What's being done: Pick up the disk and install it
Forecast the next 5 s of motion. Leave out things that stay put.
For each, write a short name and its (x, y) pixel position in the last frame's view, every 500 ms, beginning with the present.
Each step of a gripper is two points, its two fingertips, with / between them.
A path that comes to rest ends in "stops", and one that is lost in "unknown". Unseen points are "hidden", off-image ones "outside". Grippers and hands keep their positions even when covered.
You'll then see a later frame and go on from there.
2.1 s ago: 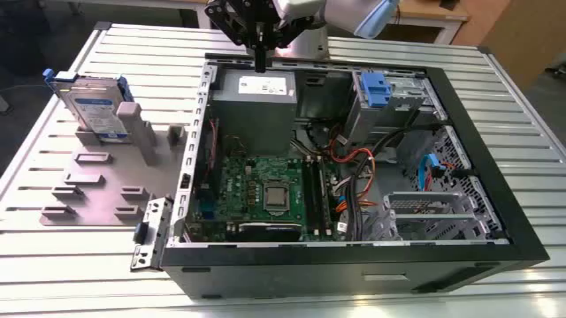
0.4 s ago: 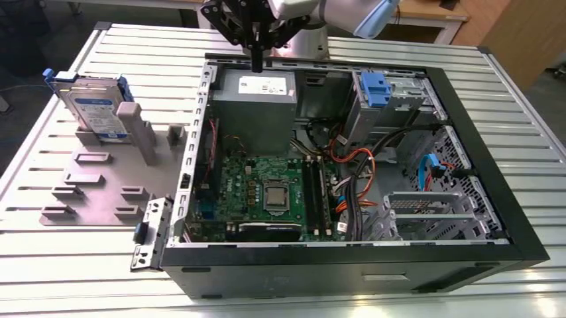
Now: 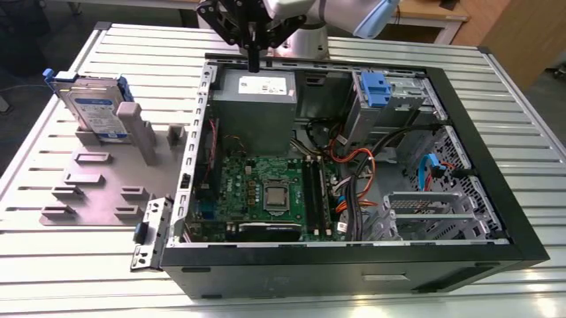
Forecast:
gripper: (258, 70)/(258, 70) (253, 70)/(252, 70) (246, 69)/(246, 69) (239, 69)/(239, 69) (234, 69)/(234, 69) (233, 69)/(232, 69) (232, 69)/(231, 69) (230, 69)/(229, 69) (227, 69)/(226, 69) stops

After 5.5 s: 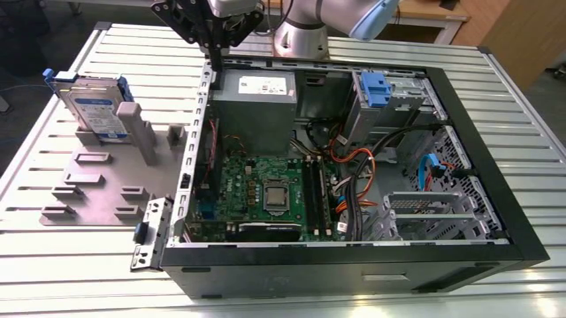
gripper: (223, 69)/(222, 69) (221, 69)/(220, 69) (216, 69)/(216, 69) (211, 69)/(211, 69) (205, 69)/(205, 68) (198, 69)/(198, 69) (192, 69)/(191, 69) (184, 69)/(184, 69) (179, 69)/(179, 68) stops

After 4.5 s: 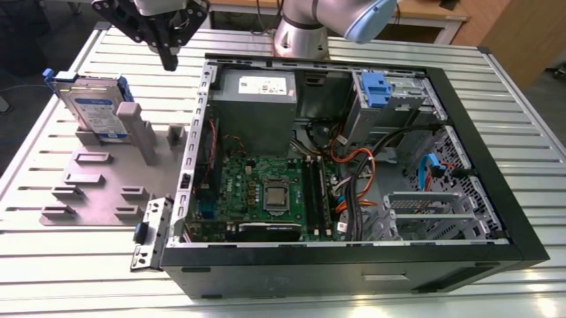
gripper: (177, 68)/(176, 68) (176, 68)/(176, 68) (176, 68)/(176, 68) (173, 68)/(173, 68) (168, 68)/(167, 68) (162, 68)/(161, 68) (155, 68)/(155, 68) (147, 68)/(147, 68) (140, 67)/(140, 67) (132, 67)/(132, 67) (122, 68)/(122, 68)

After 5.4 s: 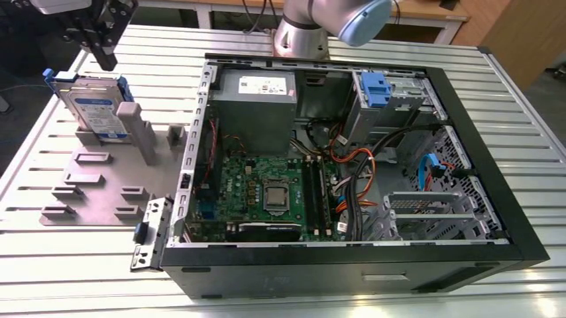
gripper: (115, 69)/(115, 69) (110, 69)/(110, 69) (107, 68)/(106, 68) (102, 70)/(101, 70) (99, 73)/(99, 73) (95, 74)/(95, 74) (92, 75)/(91, 75) (90, 76)/(89, 76) stops

